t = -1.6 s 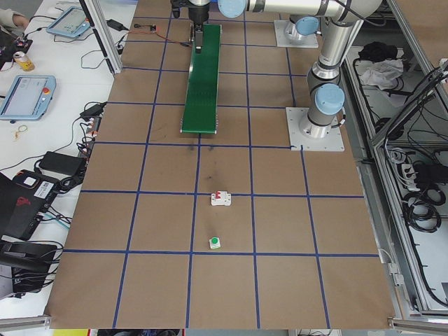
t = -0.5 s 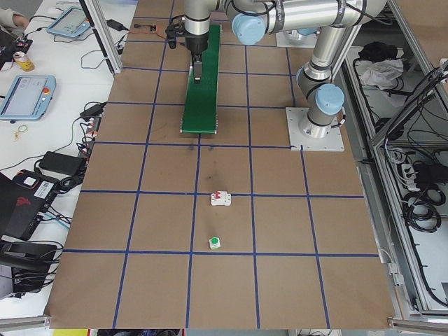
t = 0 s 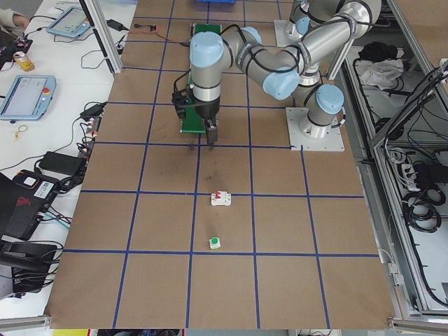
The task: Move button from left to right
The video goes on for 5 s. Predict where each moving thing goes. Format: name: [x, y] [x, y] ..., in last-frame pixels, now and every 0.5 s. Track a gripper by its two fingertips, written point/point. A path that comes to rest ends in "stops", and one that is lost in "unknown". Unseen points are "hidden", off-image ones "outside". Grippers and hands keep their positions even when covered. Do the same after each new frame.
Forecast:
green push button with white base: [215, 243] [215, 243] [215, 243] [215, 243] [215, 243] [215, 243] [215, 243] [215, 243] [215, 244] [216, 244] [213, 232]
robot's left gripper: [211, 145]/[205, 126] [224, 216]/[213, 193] [211, 249]/[201, 224] [208, 251]/[201, 227] [211, 250]/[207, 225] [213, 251]/[209, 227] [217, 253]/[212, 229] [218, 251]/[214, 233] [218, 248]/[215, 237] [217, 245]/[216, 241] [216, 243]/[216, 239]

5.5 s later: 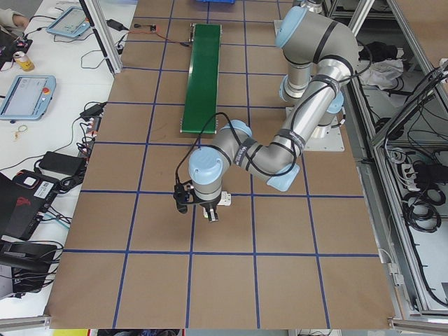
green push button with white base: [209, 213] [188, 160] [190, 129] [192, 113] [193, 108] [195, 107] [196, 107] [197, 108] [198, 109] [200, 109] [200, 101]
robot's left gripper: [212, 214]/[211, 211] [188, 162]/[187, 161] [192, 127]/[191, 126] [195, 112]/[194, 111] [199, 108]/[197, 107] [199, 107]/[197, 107] [199, 107]/[196, 107] [200, 106]/[197, 105] [204, 109]/[197, 108] [211, 110]/[192, 108] [210, 110]/[192, 108]

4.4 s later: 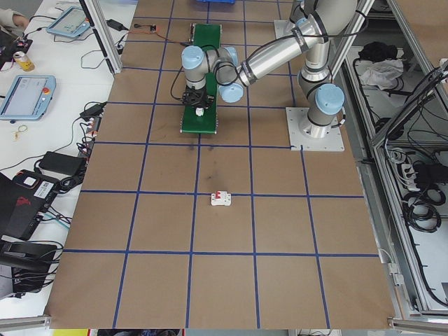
green push button with white base: [199, 110] [200, 102] [201, 95] [202, 87] [202, 78] [203, 71] [204, 64] [204, 57] [205, 51] [205, 45] [206, 39]
robot's left gripper: [210, 110]/[192, 108] [210, 111]/[192, 109] [209, 111]/[190, 106] [201, 95]/[187, 84] [203, 63]/[194, 50] [203, 42]/[198, 30] [206, 34]/[201, 20] [207, 33]/[202, 20] [207, 34]/[202, 21] stops
robot's right gripper: outside outside outside outside [216, 12]/[216, 3] [210, 27]/[210, 19] [208, 30]/[209, 23] [206, 26]/[209, 23] [207, 26]/[209, 23] [207, 27]/[209, 23] [206, 30]/[209, 27]

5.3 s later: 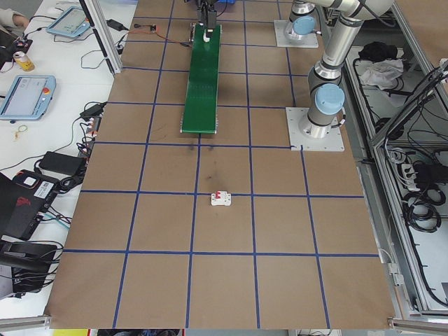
robot's right gripper: [205, 33]/[209, 29] [206, 37]/[209, 33] [212, 33]/[212, 33] [212, 28]/[212, 27] [206, 5]/[206, 5] outside outside outside outside outside outside

